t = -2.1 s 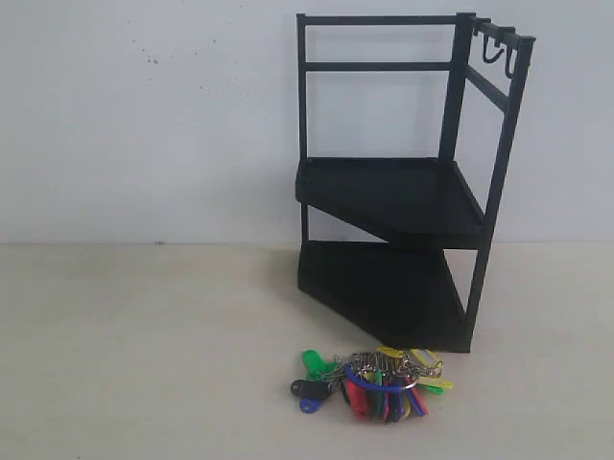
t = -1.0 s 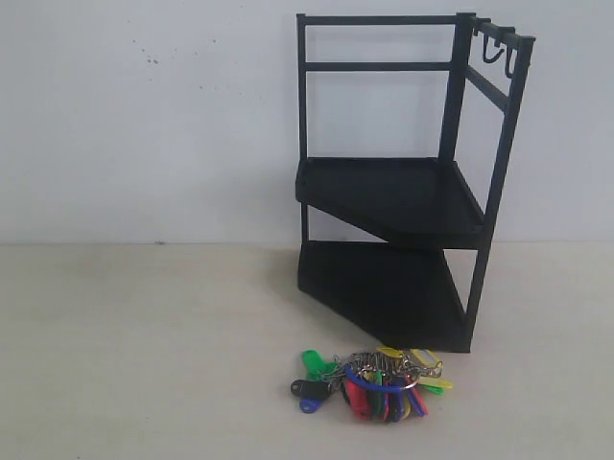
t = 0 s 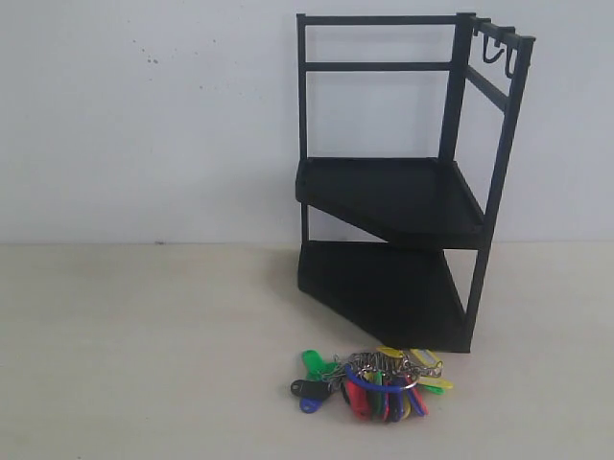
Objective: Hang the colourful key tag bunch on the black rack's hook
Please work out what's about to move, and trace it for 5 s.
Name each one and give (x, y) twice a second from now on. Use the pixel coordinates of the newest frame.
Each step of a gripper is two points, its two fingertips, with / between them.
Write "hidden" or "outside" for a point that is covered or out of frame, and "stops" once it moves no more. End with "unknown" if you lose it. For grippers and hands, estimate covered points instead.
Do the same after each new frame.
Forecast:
colourful key tag bunch: (372, 383) (372, 383) (372, 383) (372, 383) (372, 383) (372, 383) (372, 383) (372, 384) (374, 384) (323, 290) (307, 223)
robot's right gripper: outside outside outside outside (602, 321)/(602, 321) (430, 369)/(431, 368) (390, 422)/(390, 387) (382, 419)/(384, 385) (377, 400)/(378, 393) (326, 292)/(328, 289) (325, 142)/(329, 140)

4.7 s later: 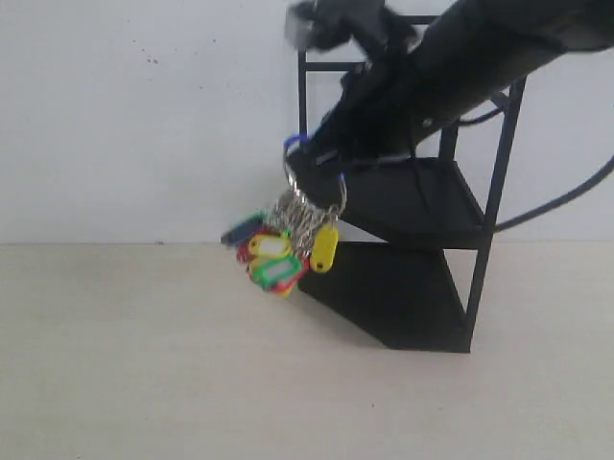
colourful key tag bunch: (289, 228) (319, 220) (337, 209) (349, 235) (357, 263) (399, 299) hidden (610, 174) (580, 164) (556, 157) (548, 150)
robot's right gripper: (311, 173)/(314, 172) (329, 152)/(332, 150) (342, 144)/(345, 143) (347, 137)/(351, 136) (353, 180)/(357, 179) (383, 217)/(387, 215) outside outside (587, 95)/(590, 94) (575, 96)/(579, 95) (563, 92)/(566, 91)

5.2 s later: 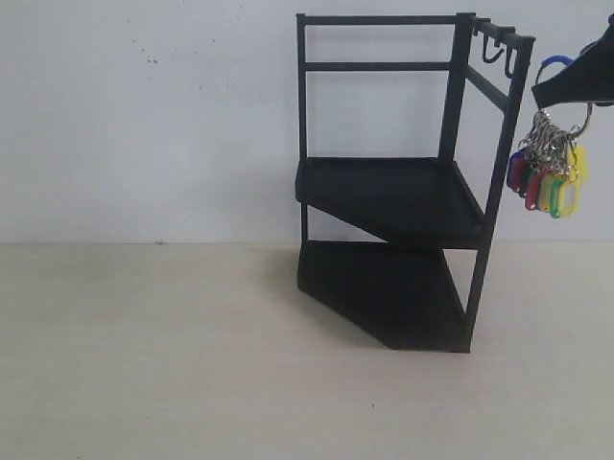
colourful key tag bunch: (551, 148) (547, 131) (510, 136) (502, 152) (488, 157) (495, 157) (491, 159) (486, 160) stops
black two-tier rack with hooks: (404, 192) (404, 192) (394, 192) stops
robot's right gripper: (563, 84)/(567, 83) (558, 70)/(561, 68) (520, 72)/(523, 70) (518, 87)/(521, 86) (518, 82)/(561, 60) (609, 80)/(609, 80) outside outside outside stops

